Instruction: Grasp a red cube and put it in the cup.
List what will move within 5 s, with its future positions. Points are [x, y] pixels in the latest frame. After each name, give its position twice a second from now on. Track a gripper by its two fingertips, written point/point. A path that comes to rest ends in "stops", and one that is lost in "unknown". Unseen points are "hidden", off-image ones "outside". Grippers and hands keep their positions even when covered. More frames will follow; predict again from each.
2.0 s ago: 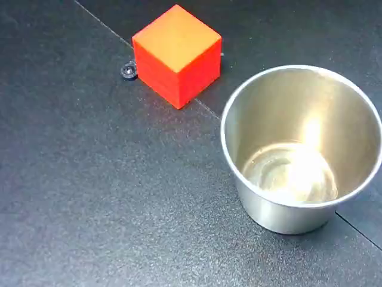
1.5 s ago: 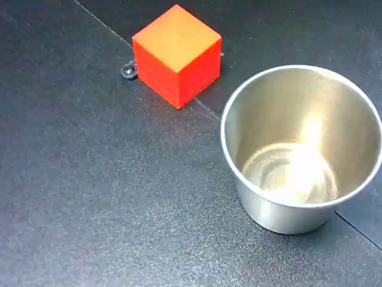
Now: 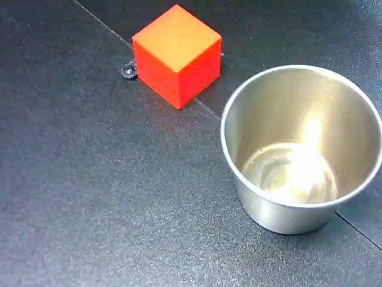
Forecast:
red cube: [177, 56] [177, 56] [177, 56] [177, 56] [177, 56] [177, 56] [180, 56] [191, 53] [186, 42] hidden [353, 22]
green gripper: outside outside outside outside [126, 50]/[238, 6] [113, 72]/[219, 25] [128, 90]/[222, 41] [156, 89]/[217, 43] [150, 80]/[212, 32] outside outside

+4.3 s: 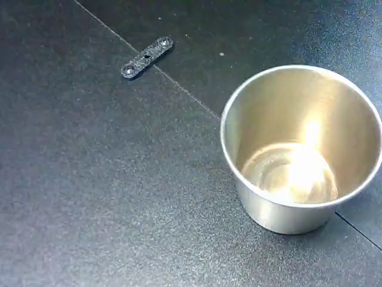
red cube: hidden [377, 3] [309, 56] [298, 80] [307, 102] [316, 113] [313, 118] [290, 172] [289, 176] stops
stainless steel cup: [300, 148] [300, 148] [300, 148] [300, 148] [300, 148] [300, 148] [300, 149] [297, 158] stops
green gripper: outside outside [243, 120]/[331, 58] [245, 132]/[328, 72] [256, 152]/[332, 94] [265, 163]/[337, 106] [263, 163]/[336, 106] [248, 172]/[323, 117] [242, 167]/[326, 107] [292, 26]/[372, 3] outside

